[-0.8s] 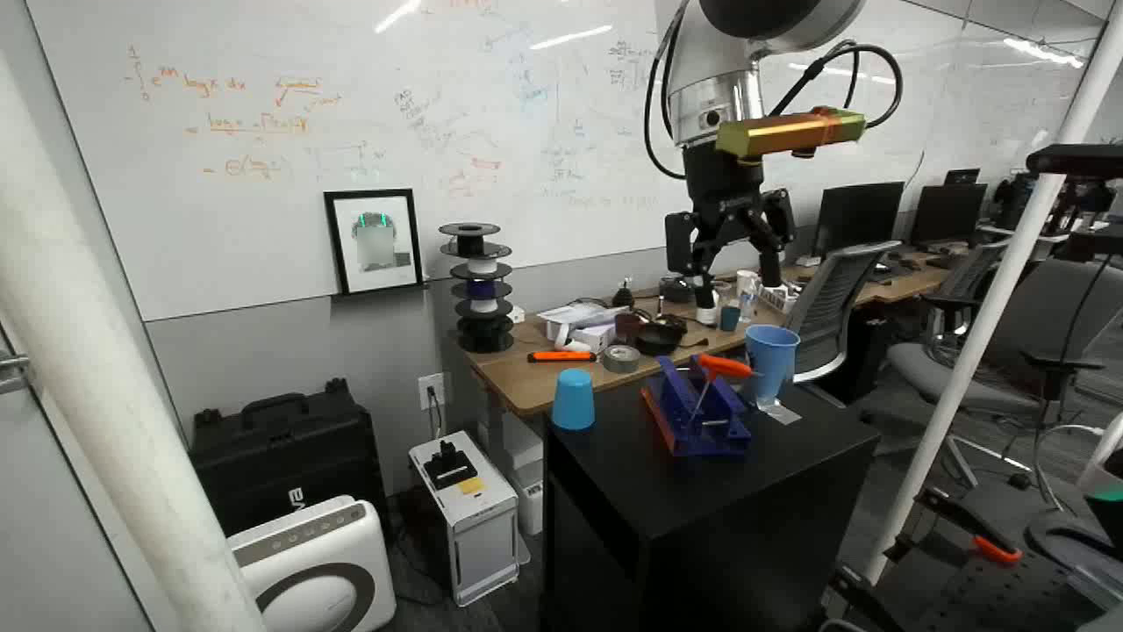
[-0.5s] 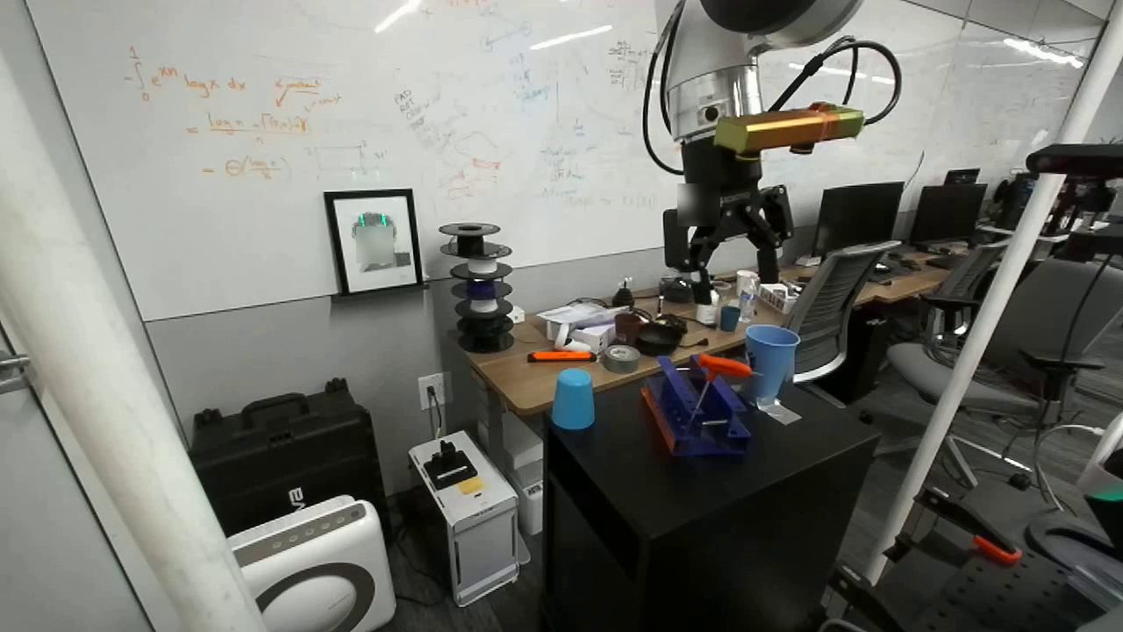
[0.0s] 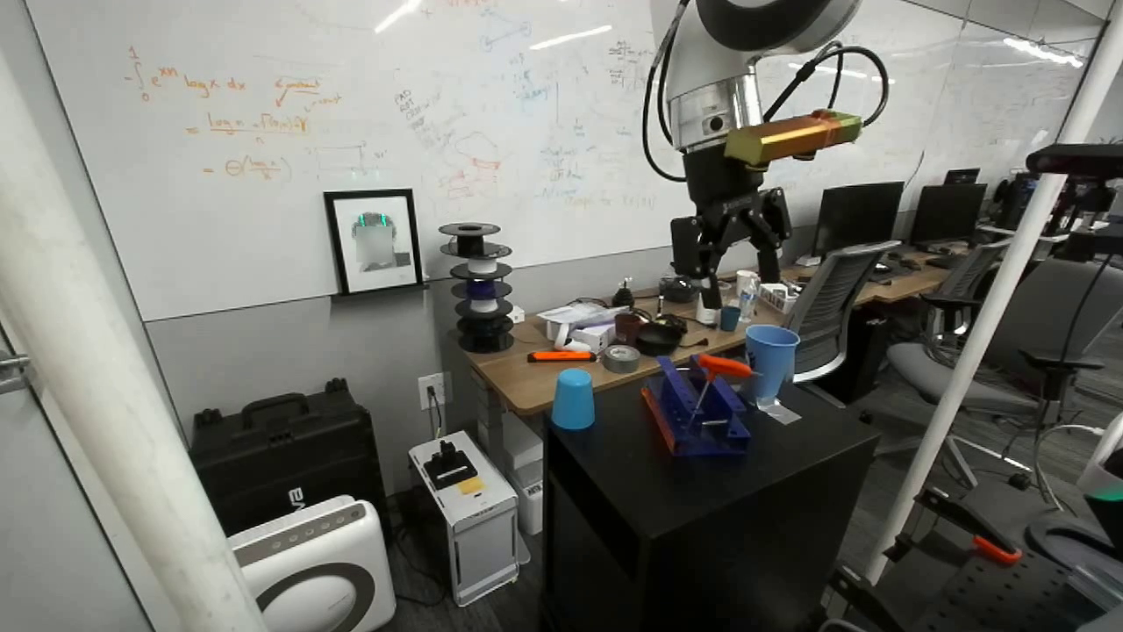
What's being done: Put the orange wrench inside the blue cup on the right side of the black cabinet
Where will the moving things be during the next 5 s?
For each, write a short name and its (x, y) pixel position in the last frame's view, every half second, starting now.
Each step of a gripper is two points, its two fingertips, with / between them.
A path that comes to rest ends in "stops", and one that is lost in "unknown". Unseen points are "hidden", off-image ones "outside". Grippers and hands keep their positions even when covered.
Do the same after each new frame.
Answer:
orange T-handle wrench: (719, 377) (719, 377) (719, 377) (719, 377) (724, 378) (731, 380) (732, 381) (734, 380) (739, 360) (749, 297) (802, 240)
gripper: (768, 282)/(715, 307) (743, 285)/(719, 318) (699, 332)/(697, 364) (693, 373)/(703, 395) (700, 380)/(702, 383) (707, 360)/(716, 377) (713, 354)/(733, 384) (729, 369)/(736, 379) (737, 357)/(741, 365) (745, 276)/(748, 283) (803, 217)/(801, 222)

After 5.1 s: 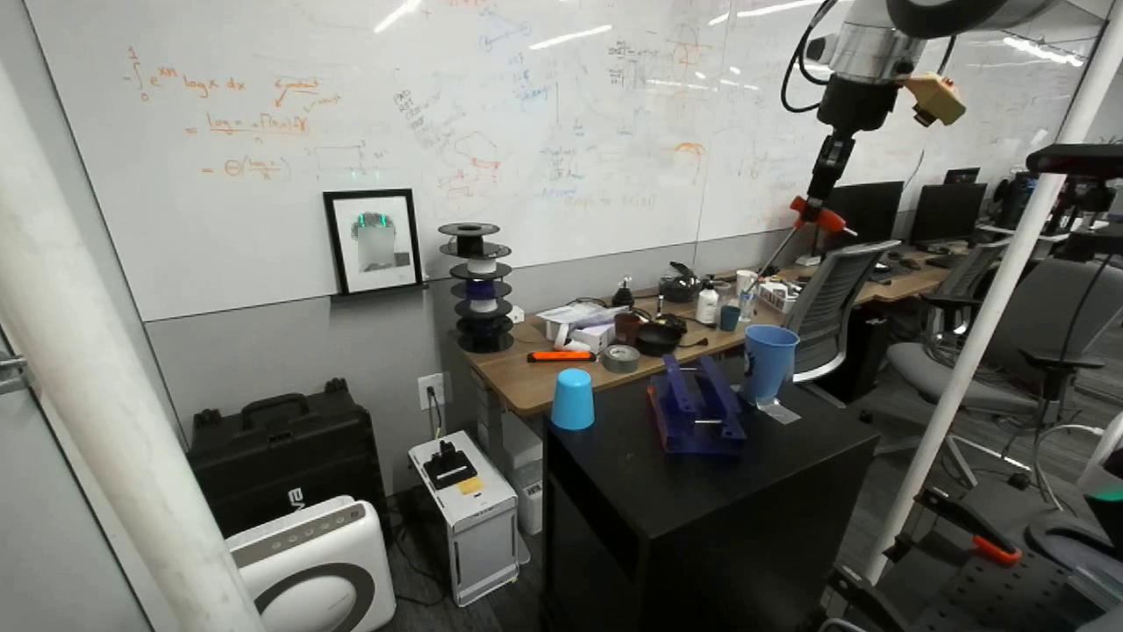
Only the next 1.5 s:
orange T-handle wrench: (809, 232) (814, 267) (797, 312) (790, 351)
gripper: (810, 216)/(808, 221) (815, 254)/(811, 258) (800, 290)/(794, 294) (789, 248)/(755, 247)

